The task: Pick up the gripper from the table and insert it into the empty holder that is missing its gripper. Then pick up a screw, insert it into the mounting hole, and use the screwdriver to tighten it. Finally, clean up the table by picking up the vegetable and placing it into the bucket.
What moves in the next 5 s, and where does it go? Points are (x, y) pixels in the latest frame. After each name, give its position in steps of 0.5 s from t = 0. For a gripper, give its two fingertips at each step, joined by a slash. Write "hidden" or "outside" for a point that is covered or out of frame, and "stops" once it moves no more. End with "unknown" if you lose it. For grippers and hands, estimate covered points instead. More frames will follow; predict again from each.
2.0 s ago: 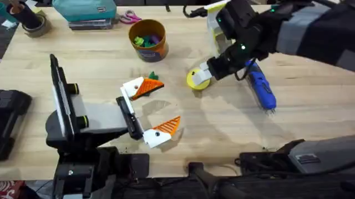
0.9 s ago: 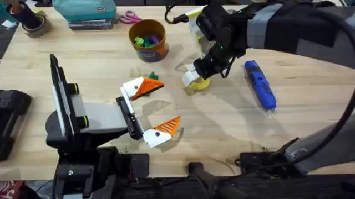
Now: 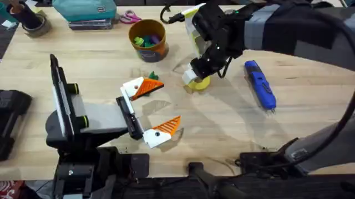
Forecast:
robot's right gripper: (190, 81)/(204, 73) (189, 80)/(201, 73) (187, 75)/(199, 69) (188, 78)/(197, 72) (189, 76)/(195, 72) (192, 74)/(192, 74) (192, 74)/(192, 74) (193, 58)/(193, 58) (203, 32)/(203, 32) (204, 24)/(204, 24) (183, 39)/(183, 39)

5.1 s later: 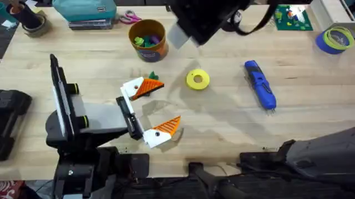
robot's right gripper: (177, 42)/(177, 42) (159, 63)/(159, 63) (153, 69)/(153, 69) (146, 68)/(146, 68) (141, 70)/(141, 70) (139, 72)/(139, 72) (139, 73)/(139, 73) (137, 75)/(137, 75) (136, 79)/(136, 79) (136, 81)/(136, 81) (136, 82)/(136, 82)

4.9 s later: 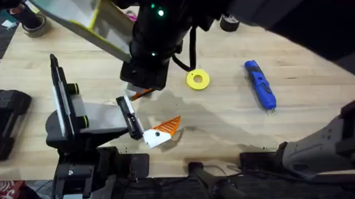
robot's right gripper: (136, 82)/(136, 82) (136, 83)/(136, 83) (136, 83)/(136, 83) (136, 84)/(136, 84) (136, 85)/(136, 85) (136, 85)/(136, 85) (136, 88)/(136, 88) (137, 88)/(137, 88) (137, 89)/(137, 89) (134, 104)/(142, 73) (134, 104)/(143, 71)

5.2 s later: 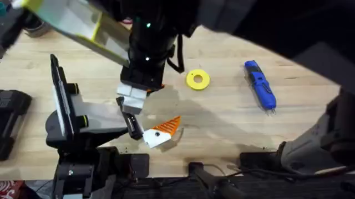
small black screw: hidden hidden (136, 87) (136, 87) (136, 87) (138, 89) (140, 96) (143, 103) stops
robot's left gripper: (165, 87)/(180, 116) (165, 87)/(180, 116) (165, 87)/(180, 116) (165, 87)/(180, 116) (165, 87)/(180, 116) (165, 87)/(180, 116) (172, 101)/(172, 101) stops
robot's right gripper: (133, 102)/(142, 68) (143, 61)/(163, 26) (171, 75)/(190, 43) (198, 89)/(207, 57) (205, 99)/(209, 66) (205, 99)/(208, 66) (205, 99)/(208, 66) (218, 75)/(240, 59) (260, 58)/(295, 49) (265, 58)/(299, 51) (250, 65)/(277, 60)

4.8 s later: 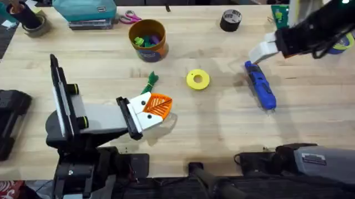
robot's right gripper: (254, 62)/(283, 56) (252, 73)/(277, 67) (244, 81)/(266, 75) (244, 80)/(266, 74) (243, 82)/(264, 77) (243, 82)/(264, 77) (246, 82)/(263, 78) (254, 80)/(254, 80) (260, 64)/(260, 64) outside outside

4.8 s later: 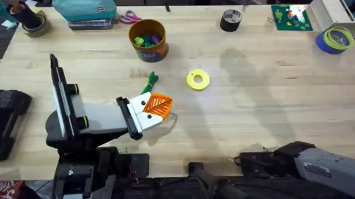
blue electric screwdriver: hidden hidden hidden (135, 7) (123, 14) (122, 18) (119, 26) (120, 33) (121, 40) (119, 45) (118, 50)
robot's right gripper: outside outside outside outside outside outside (87, 3)/(87, 3) (95, 23)/(95, 23) (102, 36)/(102, 36) (100, 42)/(100, 42) (100, 49)/(100, 49)

